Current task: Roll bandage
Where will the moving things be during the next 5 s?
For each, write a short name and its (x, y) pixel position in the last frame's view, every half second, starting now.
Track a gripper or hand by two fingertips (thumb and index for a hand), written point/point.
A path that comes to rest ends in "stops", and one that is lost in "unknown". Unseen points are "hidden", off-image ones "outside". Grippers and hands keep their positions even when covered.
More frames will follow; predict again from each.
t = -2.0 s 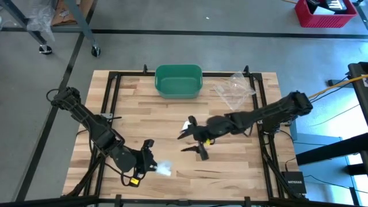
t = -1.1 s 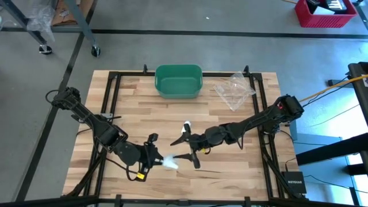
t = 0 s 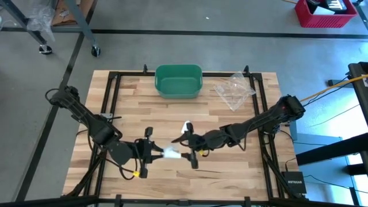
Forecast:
white gauze bandage: (172, 153) (169, 162) (168, 159) (168, 155) (168, 153) (170, 155) (172, 157) (174, 152) (176, 142) (179, 137) (184, 145)
robot's left gripper: (168, 152)/(168, 155) (164, 164)/(164, 166) (154, 168)/(153, 171) (162, 150)/(161, 153) (164, 145)/(163, 148) (172, 133)/(172, 136) (171, 154)/(170, 157) (172, 149)/(172, 152) (174, 135)/(174, 138) (177, 133)/(177, 136) (181, 144)/(181, 146)
robot's right gripper: (173, 156)/(172, 144) (174, 148)/(174, 148) (178, 142)/(179, 139) (187, 144)/(187, 134) (195, 141)/(194, 130) (187, 149)/(185, 138) (179, 153)/(177, 142) (181, 157)/(178, 145) (182, 160)/(180, 148) (178, 156)/(177, 145) (177, 154)/(174, 143)

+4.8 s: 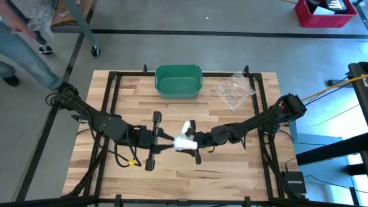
white gauze bandage: (184, 143) (183, 147) (187, 142) (187, 132) (186, 123) (189, 120) (189, 123) (185, 140) (180, 158) (174, 153) (169, 150)
hand on the left: outside outside (55, 86)/(54, 94) (109, 57)/(110, 64) (159, 31)/(163, 39) (212, 33)/(215, 44) (247, 45)/(245, 53) (281, 49)/(279, 56) (297, 70)/(293, 75) outside outside
hand on the right: (13, 33)/(35, 37) (49, 32)/(64, 33) (81, 18)/(94, 26) (125, 9)/(132, 13) (167, 7)/(170, 12) outside outside outside outside outside outside
robot's left gripper: (181, 142)/(180, 145) (181, 144)/(181, 146) (184, 139)/(184, 142) (184, 134)/(184, 137) (186, 115)/(187, 118) (186, 116)/(187, 118) (187, 119)/(187, 122) (169, 157)/(168, 159) (177, 157)/(176, 159) (169, 148)/(169, 150) (167, 147)/(167, 150)
robot's right gripper: (175, 150)/(174, 139) (180, 153)/(177, 142) (178, 151)/(175, 140) (193, 144)/(191, 134) (183, 144)/(185, 133) (177, 139)/(180, 129) (179, 128)/(179, 127) (191, 145)/(191, 145) (179, 151)/(179, 149) (182, 153)/(181, 142) (174, 149)/(174, 136)

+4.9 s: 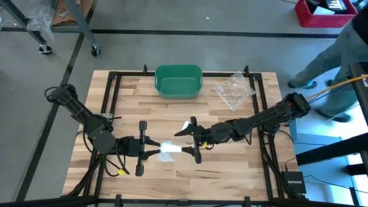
white gauze bandage: (169, 150) (171, 152) (171, 151) (171, 149) (172, 148) (168, 144) (164, 140) (162, 140) (169, 151) stops
robot's left gripper: (167, 148)/(167, 150) (167, 148)/(167, 150) (168, 153)/(168, 156) (169, 149)/(169, 152) (170, 144)/(169, 146) (169, 144)/(169, 147) (161, 139)/(162, 141) (149, 115)/(150, 117) (159, 130)/(160, 132) (169, 155)/(169, 157) (165, 167)/(165, 169)
robot's right gripper: (175, 149)/(175, 136) (177, 155)/(175, 142) (173, 153)/(172, 140) (176, 161)/(173, 148) (172, 160)/(172, 148) (168, 155)/(169, 146) (169, 158)/(169, 158) (176, 178)/(176, 178) (177, 178)/(177, 178) (169, 122)/(169, 122) (176, 109)/(176, 109)

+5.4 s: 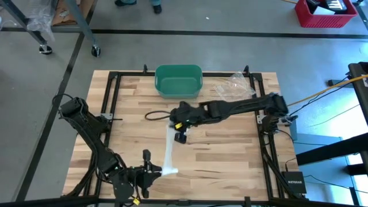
white gauze bandage: (169, 153) (170, 154) (170, 154) (168, 151) (169, 153) (169, 153) (171, 149) (171, 157) (171, 164) (169, 175) (168, 186)
robot's left gripper: (166, 170)/(166, 172) (166, 166)/(166, 167) (166, 166)/(166, 168) (166, 165)/(166, 167) (167, 163)/(167, 165) (168, 153)/(169, 155) (166, 151)/(166, 152) (169, 162)/(170, 164) (165, 166)/(165, 168) (162, 168)/(162, 169) (162, 187)/(161, 189)
robot's right gripper: (170, 125)/(171, 123) (172, 140)/(173, 131) (175, 141)/(176, 133) (169, 138)/(170, 129) (172, 145)/(173, 135) (170, 156)/(170, 146) (176, 159)/(175, 148) (178, 150)/(178, 139) (193, 153)/(191, 142) (204, 138)/(204, 127) (204, 146)/(204, 135)

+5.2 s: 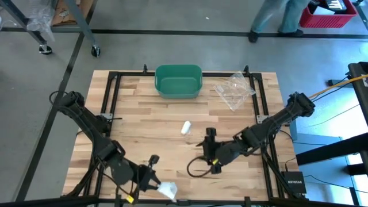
white gauze bandage: (167, 190) (175, 163) (175, 145) (174, 140) (173, 142) (172, 150) (168, 166) (168, 162) (167, 161) (166, 162) (164, 164)
robot's left gripper: (164, 187)/(163, 189) (173, 161)/(172, 164) (170, 141)/(170, 143) (170, 140)/(170, 142) (170, 143)/(170, 145) (169, 146)/(169, 148) (165, 165)/(164, 167) (166, 159)/(166, 161) (166, 159)/(166, 161) (163, 163)/(162, 166) (161, 163)/(161, 165)
robot's right gripper: (198, 156)/(197, 145) (191, 162)/(189, 152) (184, 152)/(184, 140) (180, 145)/(182, 134) (179, 145)/(181, 137) (179, 141)/(179, 139) (178, 141)/(178, 140) (177, 149)/(177, 142) (175, 162)/(173, 150) (169, 155)/(169, 154) (169, 158)/(169, 153)

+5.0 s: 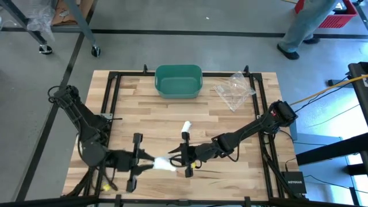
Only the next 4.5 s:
white gauze bandage: (164, 164) (166, 160) (165, 160) (166, 159) (166, 154) (167, 149) (172, 154) (170, 158) (164, 166) (167, 159)
robot's left gripper: (161, 163)/(161, 165) (162, 158)/(162, 160) (163, 158)/(162, 161) (163, 157)/(163, 160) (158, 163)/(158, 165) (157, 140)/(158, 142) (163, 141)/(164, 143) (166, 161)/(166, 163) (155, 171)/(155, 173) (160, 165)/(160, 167)
robot's right gripper: (169, 158)/(169, 153) (180, 161)/(179, 148) (169, 168)/(166, 156) (167, 167)/(165, 155) (169, 155)/(169, 154) (179, 175)/(179, 175) (182, 181)/(182, 180) (172, 143)/(172, 143) (171, 150)/(171, 149) (173, 153)/(173, 140)

